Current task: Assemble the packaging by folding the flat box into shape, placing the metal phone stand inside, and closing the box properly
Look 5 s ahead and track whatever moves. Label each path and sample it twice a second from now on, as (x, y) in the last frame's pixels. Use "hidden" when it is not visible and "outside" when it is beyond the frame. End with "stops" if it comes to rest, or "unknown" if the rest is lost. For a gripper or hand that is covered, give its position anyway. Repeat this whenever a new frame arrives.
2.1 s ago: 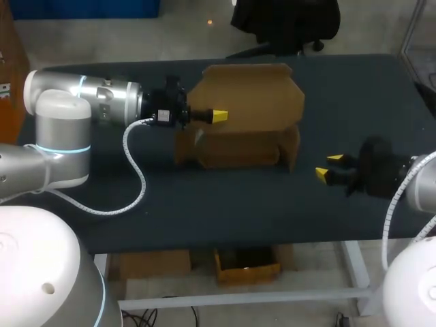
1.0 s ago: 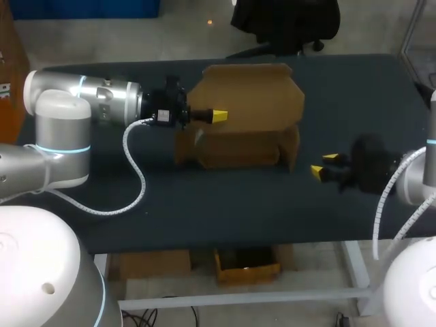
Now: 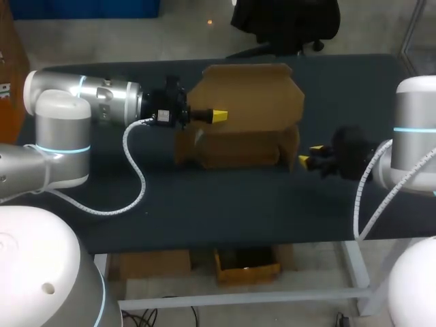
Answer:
robot's right gripper: (312, 155) (307, 152) (295, 147) (288, 152) (286, 159) (280, 158) (287, 164) (313, 166) (328, 165) (322, 156) (309, 149)

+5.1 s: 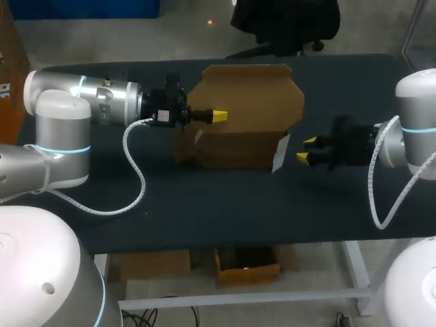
robot's right gripper: (307, 149) (298, 150) (293, 148) (287, 147) (285, 146) (283, 146) (283, 144) (281, 143) stops

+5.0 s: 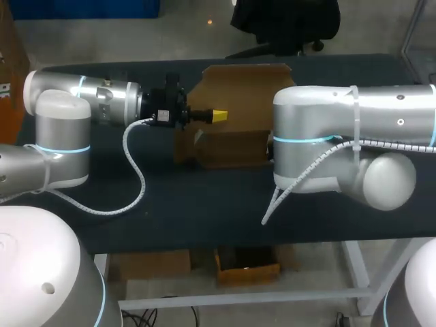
cardboard box: (243, 121) (243, 121) (243, 121) (243, 123) (250, 126) (261, 121) (272, 117) (283, 110) (287, 98) (283, 91) (275, 86)
robot's left gripper: (221, 113) (220, 113) (220, 114) (220, 114) (227, 111) (216, 118) (196, 123) (181, 123) (172, 123) (171, 121) (171, 119)
robot's right gripper: (279, 143) (279, 142) (281, 143) (281, 144) (288, 144) (297, 133) (300, 129) (305, 127) (303, 121) (301, 119) (302, 117)

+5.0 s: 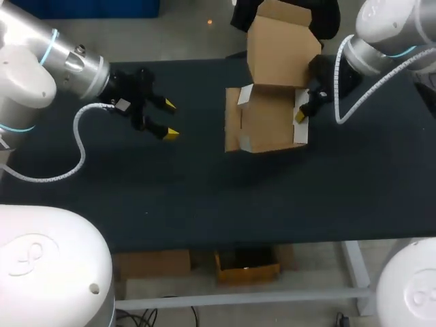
cardboard box: (275, 86) (263, 94) (264, 96) (258, 105) (247, 118) (242, 131) (238, 140) (237, 144) (242, 141) stops
robot's left gripper: (171, 119) (166, 119) (157, 118) (159, 120) stops
robot's right gripper: (302, 117) (307, 124) (311, 128) (299, 134) (299, 142) (294, 152) (290, 160) (288, 164) (292, 164) stops

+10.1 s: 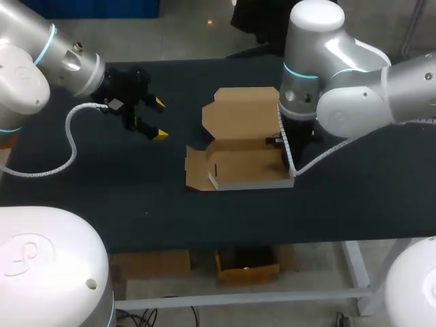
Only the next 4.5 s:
robot's left gripper: (161, 119) (161, 119) (170, 123) (175, 141) (182, 156) (189, 163) (193, 165) (197, 161) (212, 155) (210, 154)

